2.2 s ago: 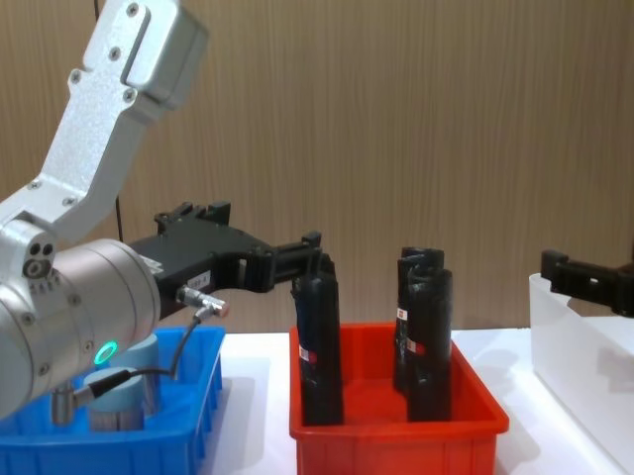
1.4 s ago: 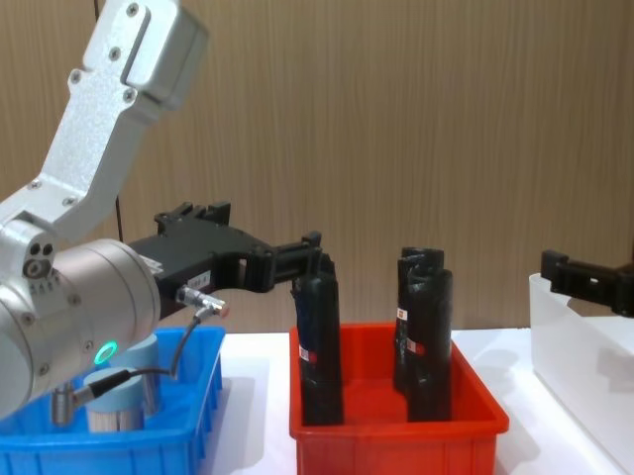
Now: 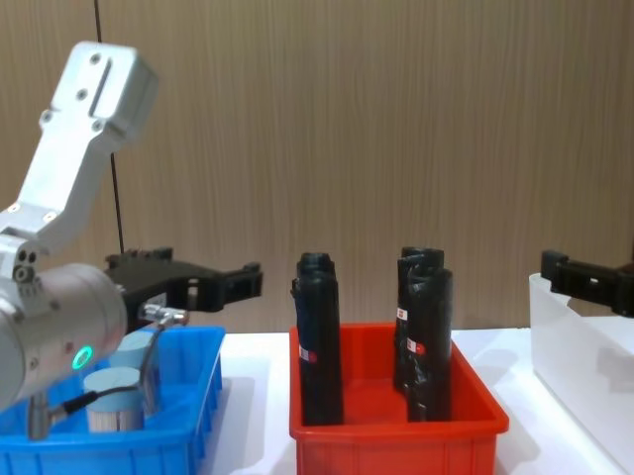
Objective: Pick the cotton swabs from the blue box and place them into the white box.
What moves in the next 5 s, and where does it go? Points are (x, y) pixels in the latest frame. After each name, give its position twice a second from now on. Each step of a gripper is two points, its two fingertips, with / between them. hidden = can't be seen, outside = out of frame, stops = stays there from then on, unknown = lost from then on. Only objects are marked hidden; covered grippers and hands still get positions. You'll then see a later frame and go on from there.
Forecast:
clear cotton swab jar with blue lid: (115, 413) (115, 413) (115, 413) (115, 413) (115, 413) (115, 413) (110, 413) (120, 377) (162, 303) (233, 252) (308, 208)
left gripper: (256, 280)/(165, 261) (206, 305)/(116, 298) (177, 326)/(87, 326) (170, 341)/(84, 343) (163, 356)/(81, 360) (157, 371)/(77, 377) (141, 376)/(85, 380) (146, 341)/(96, 340) (189, 269)/(138, 263) (258, 216)/(207, 209) (331, 169)/(282, 162)

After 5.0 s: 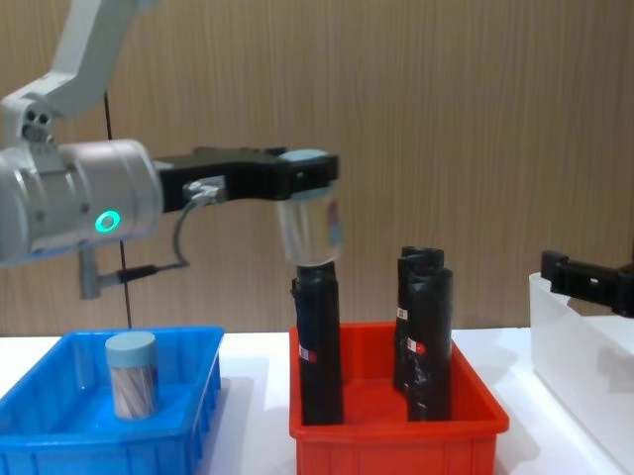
clear cotton swab jar with blue lid: (308, 208) (406, 191) (466, 187) (512, 183) (519, 181) stops
left gripper: (331, 169)/(282, 162) (428, 145)/(379, 143) (489, 133)/(443, 134) (535, 123)/(491, 126) (541, 121)/(498, 125) (545, 120)/(502, 124) (546, 120)/(502, 124) (546, 120)/(502, 124) (546, 120)/(502, 124) (546, 120)/(502, 124) (549, 119)/(494, 123)
right gripper: (548, 269)/(632, 252) (548, 269)/(632, 252) (548, 269)/(632, 252) (547, 270)/(632, 252) (540, 267)/(628, 240) (533, 260)/(620, 226) (521, 245)/(605, 213) (503, 233)/(585, 201) (490, 226)/(570, 196) (490, 224)/(558, 199) (493, 221)/(545, 200)

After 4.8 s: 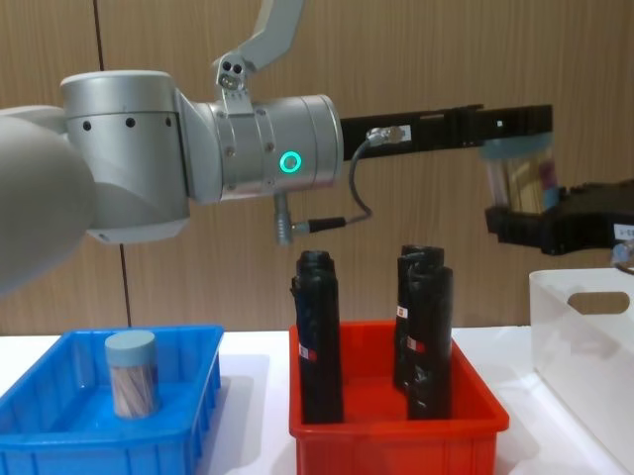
clear cotton swab jar with blue lid: (522, 180) (522, 179) (533, 184) (577, 197) (628, 222) hidden hidden hidden hidden hidden hidden
left gripper: (546, 120)/(502, 124) (555, 119)/(482, 123) (557, 119)/(476, 123) (557, 119)/(475, 123) (557, 119)/(475, 123) (557, 119)/(475, 123) (557, 119)/(475, 123) (557, 119)/(475, 123) (541, 134)/(462, 135) (491, 174)/(415, 167) (432, 215)/(353, 197)
right gripper: (493, 223)/(545, 201) (493, 218)/(544, 198) (505, 225)/(557, 204) (553, 246)/(600, 224) (606, 263)/(632, 242) outside outside outside (632, 291)/(632, 277) (617, 290)/(632, 275) (584, 284)/(632, 268)

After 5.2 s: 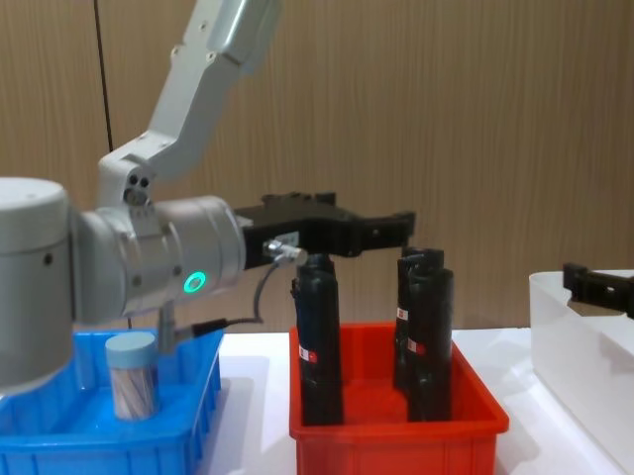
left gripper: (409, 229)/(329, 206) (359, 246)/(274, 217) (324, 252)/(234, 219) (315, 252)/(223, 219) stops
right gripper: (570, 280)/(632, 263) (548, 270)/(632, 253) (548, 269)/(632, 252) (548, 269)/(632, 252) (537, 271)/(619, 254) (519, 275)/(595, 257) (500, 278)/(571, 259) (459, 276)/(521, 258) (430, 280)/(488, 262) (415, 284)/(470, 268) (407, 288)/(459, 272)

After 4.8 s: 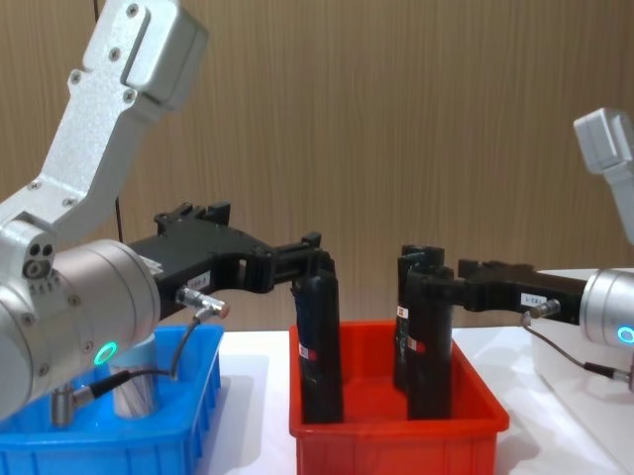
black garbage bag roll: (429, 349) (429, 349) (428, 349) (423, 334) (439, 261) (504, 183) (572, 167) (606, 205) (632, 249) (632, 318) (619, 329)
right gripper: (410, 286)/(464, 270) (403, 291)/(452, 274) (401, 290)/(440, 276) (399, 271)/(433, 260) (420, 194)/(454, 186) (485, 111)/(519, 106) (552, 95)/(583, 89) (594, 134)/(611, 129) (626, 170)/(632, 165) (619, 192)/(632, 186) (613, 197)/(632, 191)

